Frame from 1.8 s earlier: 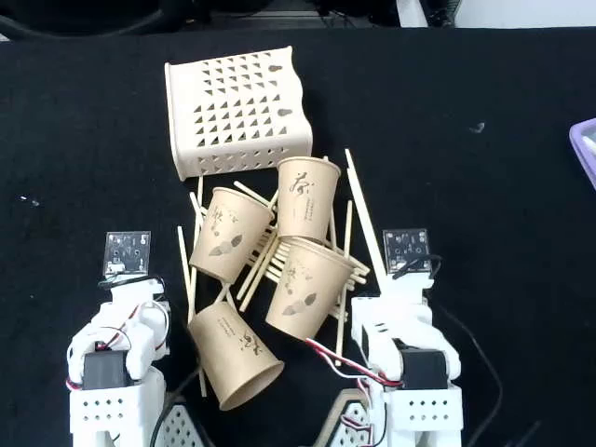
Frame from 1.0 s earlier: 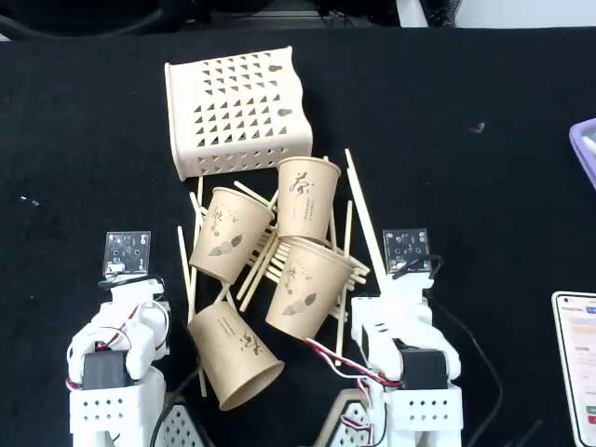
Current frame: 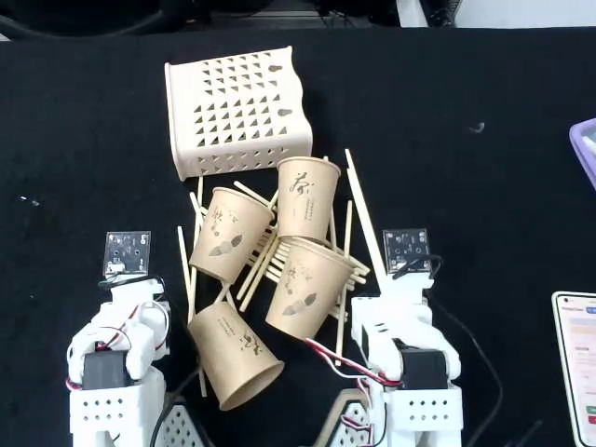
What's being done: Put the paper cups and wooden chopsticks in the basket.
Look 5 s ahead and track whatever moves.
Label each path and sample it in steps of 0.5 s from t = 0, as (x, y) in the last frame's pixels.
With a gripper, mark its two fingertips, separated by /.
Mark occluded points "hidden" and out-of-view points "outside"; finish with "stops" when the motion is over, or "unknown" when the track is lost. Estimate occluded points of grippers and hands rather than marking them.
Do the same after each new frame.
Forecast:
beige plastic basket: (238, 112) (238, 112) (238, 112) (238, 112) (238, 112) (238, 111) (225, 106) (169, 95) (143, 98) (143, 98) (161, 95)
left gripper: (140, 317)/(149, 317) (119, 300)/(130, 300) (116, 250)/(136, 247) (113, 199)/(142, 194) (110, 149)/(147, 142) (126, 122)/(162, 119) (131, 104)/(163, 102) (82, 120)/(110, 114) (56, 109)/(89, 101) (98, 92)/(137, 77) (139, 104)/(160, 95)
right gripper: (377, 312)/(386, 312) (377, 276)/(391, 277) (375, 232)/(391, 234) (373, 189)/(391, 191) (371, 145)/(391, 147) (351, 160)/(369, 161) (335, 171)/(352, 171) stops

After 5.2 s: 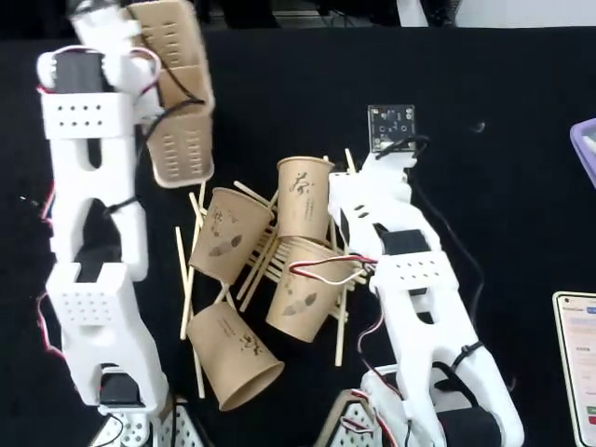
beige plastic basket: (172, 93) (207, 91) (183, 94) (170, 95) (170, 95) (187, 108) (209, 125) (228, 136) (232, 130) (251, 111) (233, 93)
brown paper cup: (308, 288) (308, 288) (308, 288) (308, 288) (308, 288) (316, 300) (325, 314) (332, 326) (329, 321) stops
brown paper cup: (305, 199) (305, 199) (305, 199) (305, 199) (305, 199) (309, 208) (313, 218) (317, 226) (317, 225) stops
left gripper: (145, 104)/(156, 101) (175, 108)/(201, 104) (142, 99)/(180, 89) (129, 100)/(171, 84) (144, 116)/(181, 93) (152, 118)/(182, 100) (159, 117)/(181, 105) (164, 109)/(180, 104) (172, 102)/(191, 96) (188, 92)/(202, 89) (168, 83)/(181, 81)

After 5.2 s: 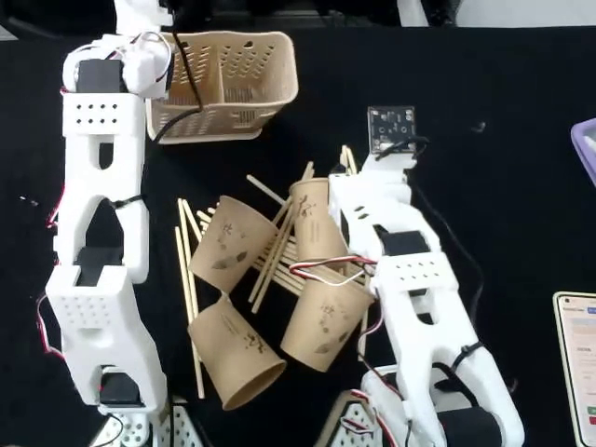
beige plastic basket: (222, 86) (226, 84) (228, 90) (231, 101) (237, 128) (243, 155) (240, 150) (242, 125) (240, 121) stops
brown paper cup: (326, 318) (326, 318) (326, 318) (327, 319) (334, 324) (340, 329) (358, 340) (356, 339) stops
left gripper: (156, 80)/(170, 78) (163, 85)/(174, 83) (167, 94)/(178, 92) (171, 106)/(184, 104) (176, 121)/(190, 119) (181, 137)/(195, 134) (178, 130)/(195, 128) (179, 99)/(217, 93) (137, 122)/(182, 114) (86, 159)/(132, 150) (91, 198)/(135, 186)
right gripper: (337, 170)/(352, 171) (342, 169)/(357, 171) (352, 168)/(367, 170) (356, 166)/(371, 169) (377, 160)/(391, 164) (398, 154)/(411, 159) (402, 153)/(415, 158) (402, 153)/(415, 158) (402, 160)/(415, 164) (402, 169)/(415, 171) (405, 216)/(416, 204)

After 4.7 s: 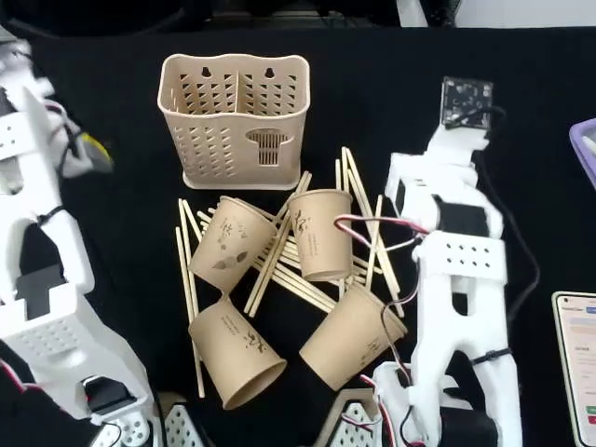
brown paper cup: (353, 335) (353, 335) (353, 335) (350, 337) (345, 328) (351, 293) (427, 247) (462, 156) (353, 73) (286, 53) (276, 77)
brown paper cup: (232, 243) (232, 243) (232, 243) (232, 243) (232, 243) (227, 243) (216, 238) stops
brown paper cup: (322, 234) (322, 234) (322, 234) (322, 234) (322, 234) (321, 226) (329, 218) stops
left gripper: (65, 173)/(112, 164) (108, 214)/(150, 201) (128, 233)/(168, 218) stops
right gripper: (402, 172)/(415, 173) (407, 245)/(417, 225) (389, 295)/(401, 264) (364, 320)/(381, 291) (366, 320)/(376, 305) (368, 301)/(376, 292) (419, 277)/(430, 268) (420, 191)/(438, 187) (304, 94)/(322, 78) (247, 57)/(263, 50) (247, 81)/(269, 66)

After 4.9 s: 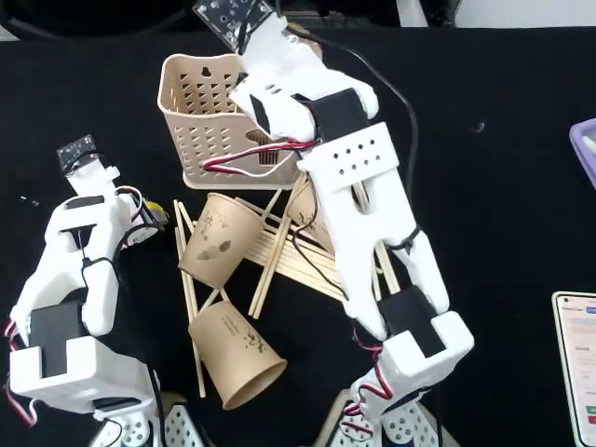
brown paper cup: (277, 73) (269, 97) stops
brown paper cup: (220, 239) (220, 239) (220, 239) (218, 242) (209, 255) (192, 261) (180, 257) (177, 254) (187, 259) (188, 272) (183, 280)
brown paper cup: (237, 354) (237, 354) (237, 354) (237, 354) (232, 357) (230, 358) (231, 358) (231, 358) (233, 358) (230, 361) (228, 364)
left gripper: (128, 233)/(168, 218) (128, 233)/(168, 218) (128, 233)/(168, 218) (128, 233)/(168, 218) (128, 233)/(168, 218) (128, 233)/(168, 218) (116, 233)/(156, 215) (108, 231)/(147, 211) (123, 241)/(167, 222) (133, 250)/(182, 229) (134, 251)/(183, 230)
right gripper: (242, 76)/(263, 63) (264, 99)/(294, 76) (238, 181)/(268, 159) (225, 232)/(251, 206) (222, 253)/(238, 225) (215, 262)/(226, 235) (204, 254)/(221, 233) (193, 237)/(220, 224) (208, 234)/(235, 222) (217, 260)/(231, 244) (209, 282)/(215, 264)

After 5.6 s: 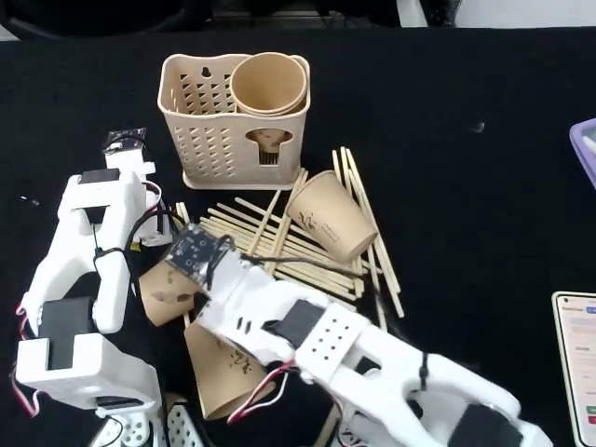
brown paper cup: (181, 284) (189, 263) (253, 238) (324, 94) (279, 42) (278, 58) (271, 73) (270, 83) (269, 89) stops
left gripper: (136, 249)/(186, 233) (136, 249)/(186, 233) (136, 249)/(186, 233) (123, 245)/(170, 224) (121, 237)/(161, 216) (121, 237)/(161, 216) (121, 237)/(161, 216) (121, 237)/(161, 216) (114, 237)/(154, 215) (101, 238)/(142, 213) (99, 237)/(140, 210)
right gripper: (197, 296)/(203, 279) (192, 294)/(199, 281) (233, 285)/(244, 270) (286, 135)/(303, 124) (242, 56)/(255, 47) (240, 73)/(255, 60) (240, 78)/(264, 60) (239, 127)/(269, 104) (248, 239)/(272, 194) (253, 384)/(255, 326) (238, 414)/(229, 378)

